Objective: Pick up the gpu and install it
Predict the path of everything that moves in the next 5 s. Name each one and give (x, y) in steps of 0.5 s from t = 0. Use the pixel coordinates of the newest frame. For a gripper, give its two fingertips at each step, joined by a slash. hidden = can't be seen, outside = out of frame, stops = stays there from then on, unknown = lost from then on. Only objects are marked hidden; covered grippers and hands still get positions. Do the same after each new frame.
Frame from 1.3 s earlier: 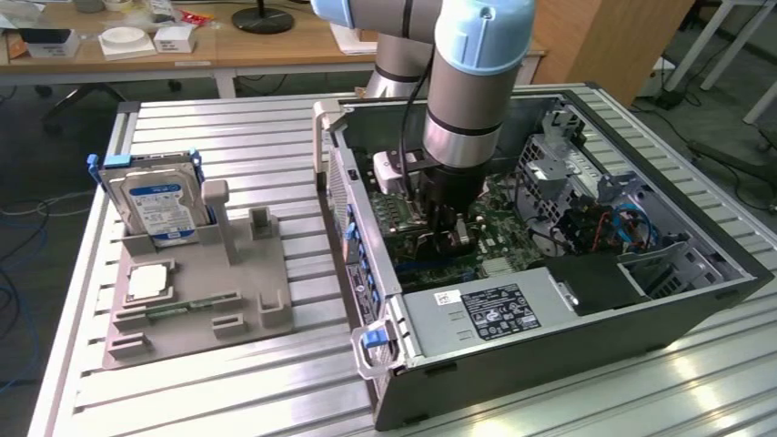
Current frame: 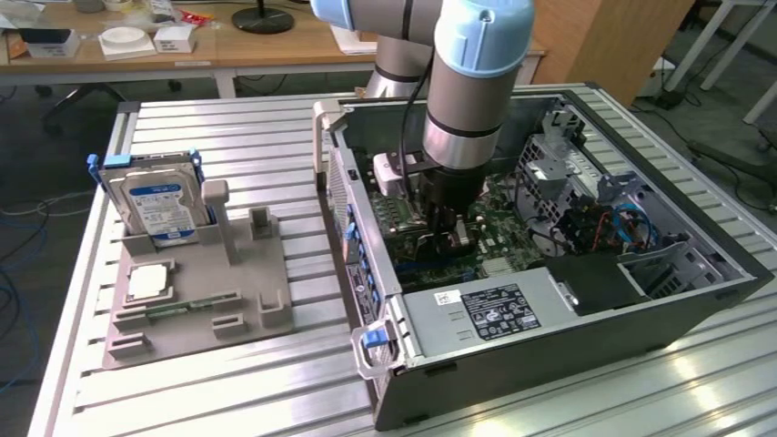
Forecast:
gripper: (433, 246)/(437, 255) (433, 246)/(437, 255) (432, 247)/(436, 256) (432, 249)/(436, 259) (432, 249)/(436, 259) (431, 249)/(435, 259) (431, 248)/(435, 258) (432, 242)/(437, 256) (434, 235)/(440, 249) (436, 226)/(443, 240) (438, 227)/(442, 236)

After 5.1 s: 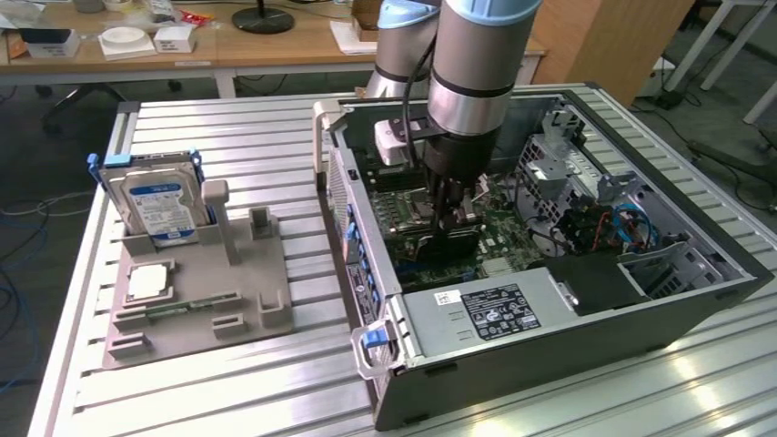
gripper: (438, 227)/(442, 236) (440, 231)/(440, 232) (440, 231)/(440, 232) (440, 231)/(440, 232) (440, 231)/(440, 232) (438, 232)/(438, 232) (438, 232)/(438, 232) (437, 232)/(437, 232) (426, 234)/(426, 234) (418, 235)/(419, 235) (411, 234)/(411, 235)

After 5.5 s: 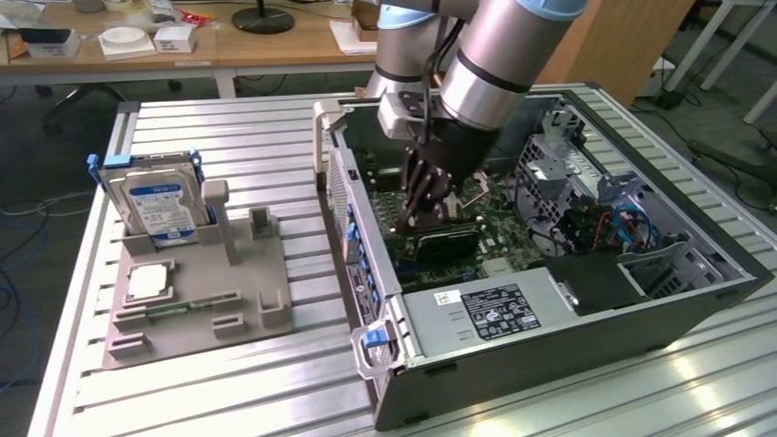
gripper: (406, 232)/(406, 232) (399, 229)/(399, 230) (391, 224)/(391, 224) (386, 219)/(386, 219) (382, 219)/(382, 219) stops

